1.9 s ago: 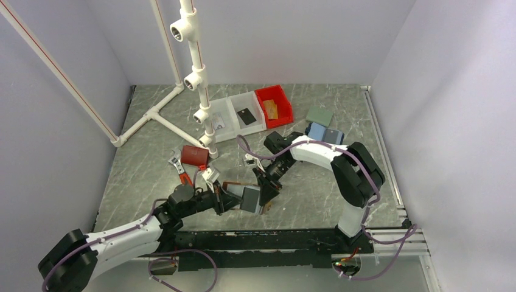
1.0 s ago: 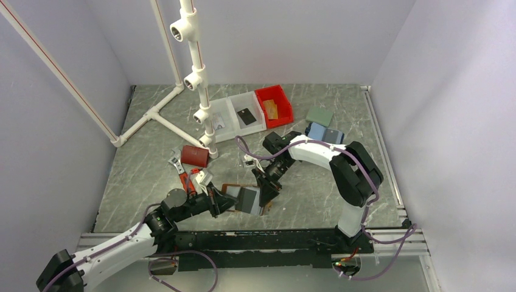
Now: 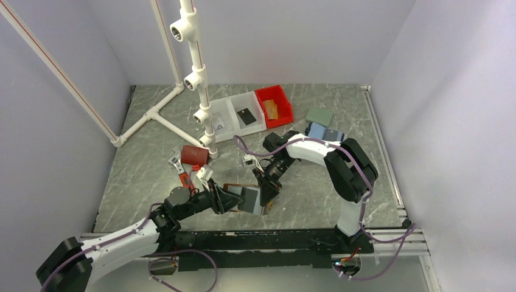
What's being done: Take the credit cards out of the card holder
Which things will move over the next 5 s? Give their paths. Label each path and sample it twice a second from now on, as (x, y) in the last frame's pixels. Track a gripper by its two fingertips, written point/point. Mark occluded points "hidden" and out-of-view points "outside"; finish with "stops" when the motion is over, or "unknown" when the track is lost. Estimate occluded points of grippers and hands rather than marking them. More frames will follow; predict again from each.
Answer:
brown card holder: (244, 198) (245, 198) (246, 199) (246, 199) (246, 199) (245, 198) (251, 195) (254, 193) stops
black credit card: (248, 200) (249, 200) (250, 201) (250, 201) (251, 201) (244, 199) (240, 199) (241, 198) (245, 197) (252, 195) (260, 194)
robot's left gripper: (239, 196)/(242, 198) (239, 197)/(242, 200) (241, 199)/(244, 201) (244, 201)/(245, 202) (245, 202)/(245, 202) (237, 199)/(237, 199) (234, 202)/(234, 202) (234, 202)/(234, 202) (237, 199)/(237, 199) (244, 198)/(244, 198) (255, 195)/(255, 195)
robot's right gripper: (261, 205)/(260, 203) (262, 206)/(261, 204) (263, 206)/(262, 204) (263, 206)/(262, 204) (263, 206)/(262, 204) (262, 204)/(261, 202) (267, 200)/(266, 198) (269, 198)/(270, 197) (274, 188)/(276, 182) (275, 182)/(276, 172) (270, 190)/(267, 181)

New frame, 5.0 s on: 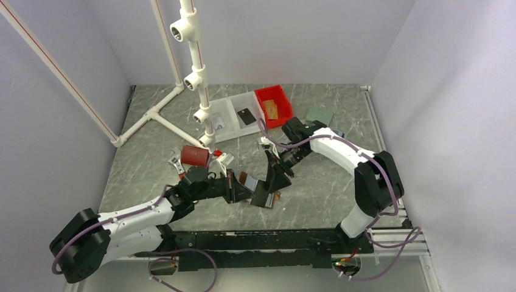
black credit card: (260, 194) (264, 171) (266, 143) (255, 126) (244, 119) stops
robot's left gripper: (255, 195)/(255, 195) (245, 188)/(253, 193) (213, 189)/(224, 191) (209, 198)/(223, 197) (208, 198)/(223, 196) (206, 198)/(221, 196) (212, 197)/(225, 196) (227, 193)/(241, 194) (242, 188)/(258, 192) (246, 185)/(263, 190) (247, 185)/(265, 190)
robot's right gripper: (269, 191)/(266, 183) (268, 189)/(268, 189) (273, 144)/(273, 144) (263, 123)/(263, 123) (254, 117)/(254, 117) (252, 122)/(251, 113) (257, 127)/(257, 115) (280, 164)/(282, 148) (291, 164)/(295, 147) (294, 163)/(299, 146) (296, 164)/(301, 145)

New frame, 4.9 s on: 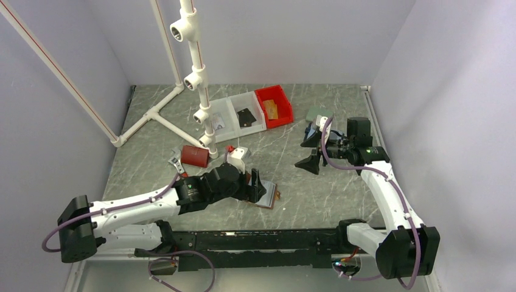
robot's left gripper: (247, 184)/(265, 190) (246, 186)/(266, 193) (243, 188)/(264, 194) (253, 189)/(271, 195) (250, 188)/(269, 195) (251, 187)/(268, 193) (252, 189)/(268, 194) (255, 189)/(271, 194) stops

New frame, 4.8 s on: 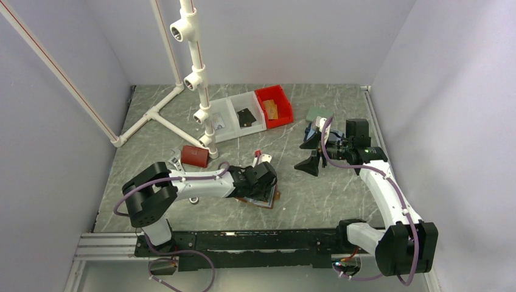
robot's right gripper: (295, 166)/(300, 147) (290, 169)/(293, 155) (275, 173)/(276, 170) (269, 182)/(270, 179) (266, 186)/(267, 184) stops

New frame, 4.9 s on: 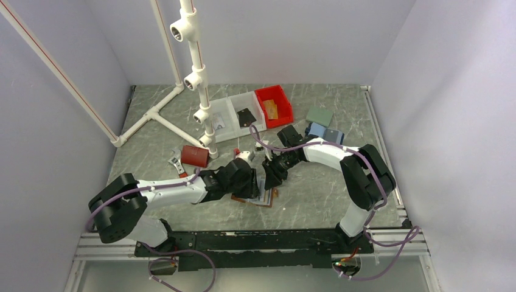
brown card holder: (252, 190) (252, 190) (252, 190) (252, 190) (252, 190) (252, 190) (249, 189) (252, 183) (254, 180) stops
robot's left gripper: (252, 192)/(259, 193) (252, 192)/(259, 193) (252, 192)/(259, 193) (247, 191)/(261, 192) (246, 191)/(254, 191) (248, 190)/(248, 190) (242, 191)/(242, 191) (247, 188)/(247, 188) (249, 185)/(249, 185) (249, 185)/(249, 185) (245, 182)/(247, 184)
robot's right gripper: (265, 188)/(266, 185) (265, 185)/(266, 183) (262, 184)/(263, 184) (258, 184)/(258, 184) (255, 187)/(255, 187) (255, 187)/(255, 187) (255, 188)/(255, 187) (255, 187)/(255, 185) stops

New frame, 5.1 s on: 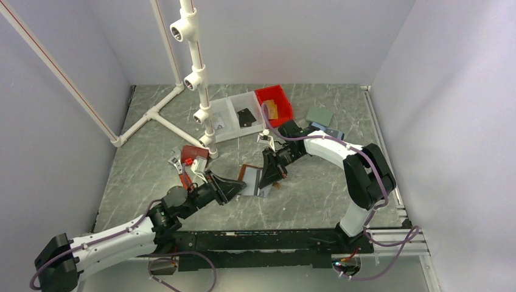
brown card holder: (256, 180) (256, 180) (255, 180) (254, 180) (252, 181) (244, 186) (235, 193) (228, 198) stops
silver card with black stripe: (252, 182) (253, 182) (253, 183) (253, 183) (253, 184) (254, 186) (259, 182) (265, 168) (251, 136) (239, 121) (230, 122)
robot's left gripper: (244, 182)/(245, 183) (243, 184)/(246, 186) (241, 185)/(246, 187) (245, 187)/(246, 187) (241, 188)/(241, 188) (235, 190)/(235, 190) (228, 196)/(228, 196) (223, 204)/(223, 204) stops
robot's right gripper: (259, 186)/(259, 186) (259, 187)/(259, 187) (259, 187)/(259, 187) (259, 187)/(259, 187) (259, 188)/(259, 188) (260, 191)/(260, 191) (264, 192)/(264, 192) (272, 171)/(272, 171) (262, 131)/(262, 131) (245, 119)/(245, 119) (232, 115)/(232, 115)

